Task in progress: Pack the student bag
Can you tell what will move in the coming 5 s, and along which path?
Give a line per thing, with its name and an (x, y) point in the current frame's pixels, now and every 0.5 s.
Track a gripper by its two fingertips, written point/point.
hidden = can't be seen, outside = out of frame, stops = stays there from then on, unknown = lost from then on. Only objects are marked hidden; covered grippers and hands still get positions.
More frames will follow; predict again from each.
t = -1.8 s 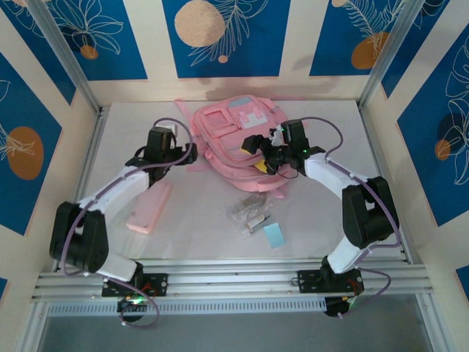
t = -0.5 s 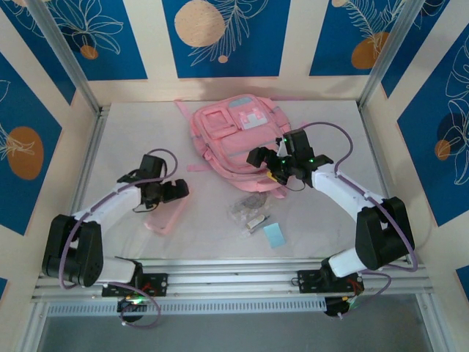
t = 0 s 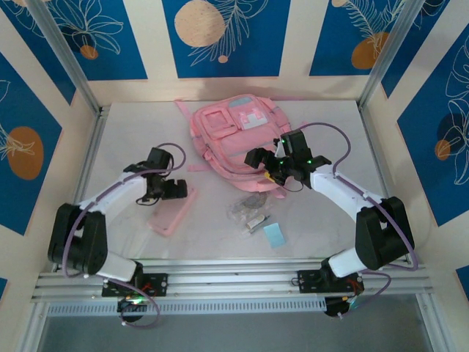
pink pencil case: (174, 210) (178, 210) (181, 211) (184, 212) (204, 182) (217, 176) (241, 171) (269, 165) (300, 165) (304, 163) (306, 162)
robot's left gripper: (155, 195)/(181, 192) (163, 207)/(187, 204) (172, 222)/(197, 221) (171, 226)/(195, 227) (196, 194)/(216, 194) (214, 189)/(232, 191) (216, 179)/(237, 183) (215, 159)/(237, 168) (242, 149)/(260, 166) (247, 152)/(259, 167) (254, 158)/(254, 158)
robot's right gripper: (246, 162)/(264, 174) (247, 162)/(265, 174) (247, 162)/(266, 174) (248, 162)/(266, 174) (230, 168)/(243, 175) (224, 166)/(230, 169) (236, 165)/(237, 166) (267, 157)/(270, 160) (312, 158)/(315, 164) stops

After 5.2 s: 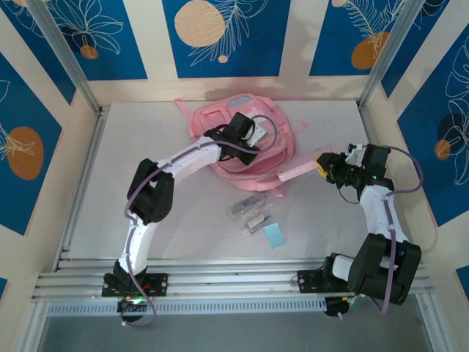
pink pencil case: (306, 162) (287, 155) hidden hidden hidden hidden hidden hidden hidden hidden hidden
clear plastic stationery case: (248, 207) (248, 207) (248, 207) (248, 207) (248, 207) (248, 207) (248, 207) (246, 207) (239, 204) (229, 199) (223, 196)
robot's left gripper: (253, 152)/(253, 153) (251, 132)/(251, 132) (251, 128)/(251, 128) (251, 124)/(251, 125) (246, 123)/(247, 123) (246, 126)/(246, 126) (244, 129)/(244, 129) stops
robot's right gripper: (315, 160)/(317, 165) (295, 152)/(297, 157) (259, 137)/(262, 141) (238, 123)/(240, 132) (254, 133)/(264, 149) (249, 199)/(269, 208) (243, 215)/(261, 220) (245, 201)/(271, 199) (225, 208)/(249, 203) (210, 207)/(234, 200) (226, 210)/(242, 202)

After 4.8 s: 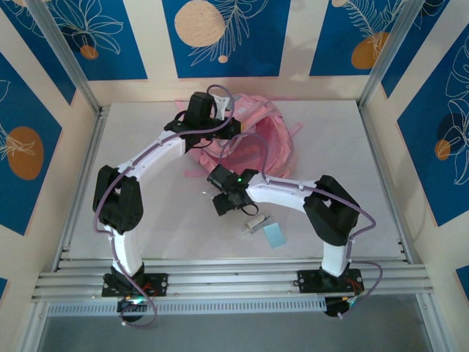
clear plastic stationery case: (224, 196) (223, 196) (221, 197) (213, 194) (214, 185) (224, 173) (234, 161) (236, 161) hidden hidden hidden
robot's left gripper: (241, 127)/(241, 127) (240, 128)/(241, 128) (240, 128)/(240, 128) (232, 123)/(233, 123) (230, 122)/(231, 122) (233, 125)/(234, 125) (237, 123)/(238, 123) (236, 121)/(237, 121) (234, 130)/(247, 127) (188, 149)/(206, 143) (189, 145)/(197, 140)
robot's right gripper: (223, 207)/(243, 198) (227, 211)/(237, 207) (229, 209)/(229, 209) (219, 213)/(219, 212) (244, 190)/(245, 190) (264, 169)/(264, 169) (238, 149)/(238, 149) (226, 149)/(238, 150) (251, 163)/(266, 164) (239, 177)/(256, 179) (228, 181)/(244, 183)

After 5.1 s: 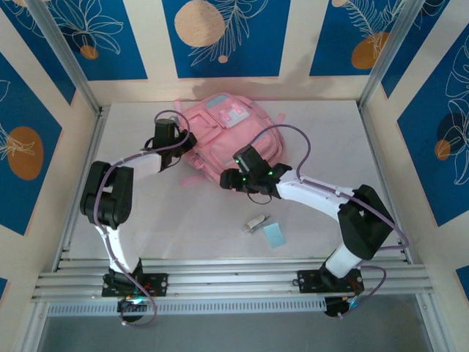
pink backpack: (233, 142) (228, 142) (223, 143) (218, 144) (218, 144) (217, 143) (217, 143) (218, 143) (218, 143) (219, 143) (221, 142)
robot's left gripper: (193, 140)/(195, 139) (191, 152)/(191, 152) (191, 162)/(191, 161) (197, 164)/(197, 163) (197, 163)/(197, 163) (197, 164)/(197, 163) (197, 163)/(197, 163) (197, 162)/(197, 162) stops
robot's right gripper: (224, 181)/(239, 183) (199, 176)/(206, 178) (200, 179)/(207, 181) (213, 166)/(222, 168) (207, 166)/(217, 175) (198, 154)/(207, 157) (201, 176)/(209, 178) (213, 178)/(222, 179) (207, 177)/(214, 178) (212, 177)/(212, 177) (218, 180)/(220, 180)

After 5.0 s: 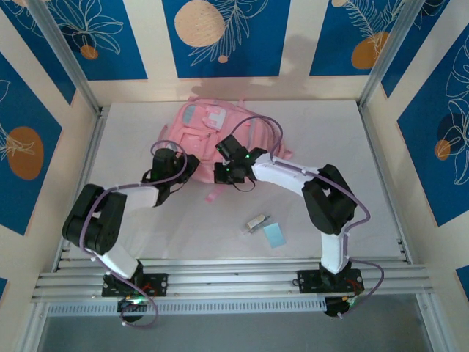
robot's left gripper: (197, 159)/(197, 159) (197, 154)/(197, 154) (185, 144)/(192, 135) (202, 163)/(208, 153) (209, 164)/(209, 163) (205, 162)/(206, 162) (185, 140)/(196, 129) (176, 161)/(188, 146) (189, 163)/(191, 162) (193, 163)/(193, 163) (195, 158)/(195, 157)
robot's right gripper: (218, 180)/(220, 180) (253, 183)/(254, 183) (242, 181)/(243, 181) (213, 175)/(215, 175) (233, 186)/(234, 186) (275, 164)/(277, 164) (241, 177)/(242, 177) (203, 178)/(205, 178) (205, 188)/(206, 188) (249, 181)/(250, 180) (258, 164)/(260, 164)

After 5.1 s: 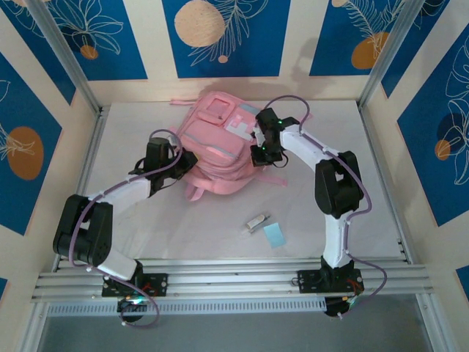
robot's left gripper: (195, 158)/(196, 158) (195, 160)/(195, 159) (195, 159)/(195, 159) (190, 160)/(196, 155) (180, 163)/(190, 154) (184, 185)/(188, 182) (192, 181)/(194, 180) (185, 176)/(194, 173) (208, 177)/(220, 178) (218, 176)/(227, 178) (218, 177)/(218, 177)
robot's right gripper: (259, 164)/(260, 164) (265, 159)/(266, 159) (267, 157)/(267, 158) (263, 157)/(273, 158) (233, 156)/(250, 157) (221, 155)/(240, 157) (203, 181)/(221, 181) (227, 164)/(245, 166) (232, 156)/(240, 159) (231, 156)/(232, 157) (233, 156)/(233, 156)

